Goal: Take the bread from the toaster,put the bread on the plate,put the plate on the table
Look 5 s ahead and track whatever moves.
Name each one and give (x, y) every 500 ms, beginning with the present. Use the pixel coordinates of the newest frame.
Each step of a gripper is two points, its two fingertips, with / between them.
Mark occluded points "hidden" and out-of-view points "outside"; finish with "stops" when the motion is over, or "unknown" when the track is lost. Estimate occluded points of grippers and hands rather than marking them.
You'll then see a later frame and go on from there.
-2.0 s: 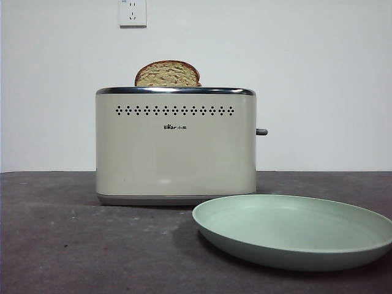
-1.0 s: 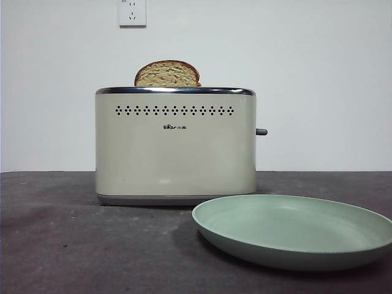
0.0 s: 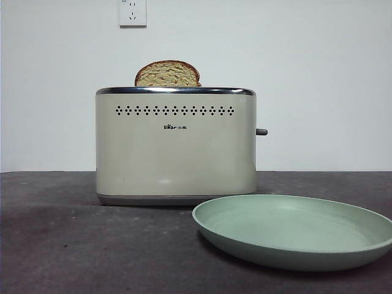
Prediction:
slice of bread: (168, 104) (168, 104) (168, 104) (168, 104) (168, 104) (168, 104) (168, 104) (168, 100) (164, 39) (128, 9) (97, 0)
left gripper: outside outside outside (89, 0)/(73, 2) (138, 0)/(118, 15) (167, 35)/(146, 49) (178, 79)/(161, 82) (170, 78)/(164, 77) (165, 13)/(160, 12) outside outside
right gripper: outside outside outside outside outside outside outside outside outside (377, 69)/(391, 81) (361, 103)/(391, 115)

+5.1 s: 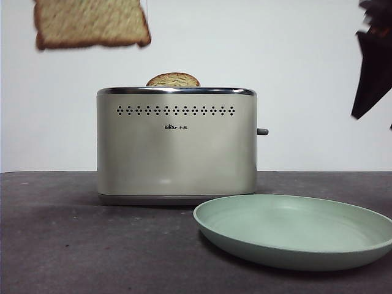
slice of bread: (88, 0) (53, 34) (52, 28) (62, 21) (85, 8) (122, 38) (161, 123) (166, 123) (173, 132) (174, 179) (168, 236)
light green plate: (295, 231) (295, 231) (295, 231) (293, 231) (265, 209) (214, 172) (168, 154) (165, 146) (168, 152) (167, 184) (161, 240)
left gripper: outside outside outside outside outside outside (152, 76)/(137, 91) (171, 66)/(136, 98) (177, 56)/(149, 71) (163, 4)/(137, 21) outside
right gripper: (355, 117)/(391, 129) (343, 170)/(378, 180) (340, 213)/(359, 218) (344, 219)/(351, 221) (321, 192)/(328, 195) (280, 151)/(287, 154) (247, 130)/(253, 135) (245, 130)/(252, 135) (247, 134)/(253, 138) (245, 160)/(251, 164) (237, 209)/(251, 214)

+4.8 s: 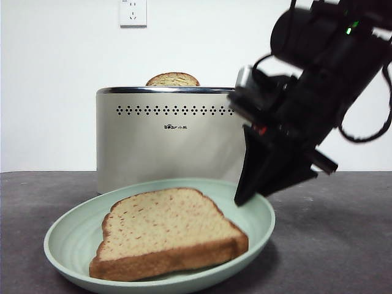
light green plate: (159, 236) (163, 243) stops
right gripper: (238, 204)/(244, 207) (236, 215)/(260, 222) (247, 172)/(275, 181) (259, 45)/(284, 67) outside outside outside outside outside outside outside

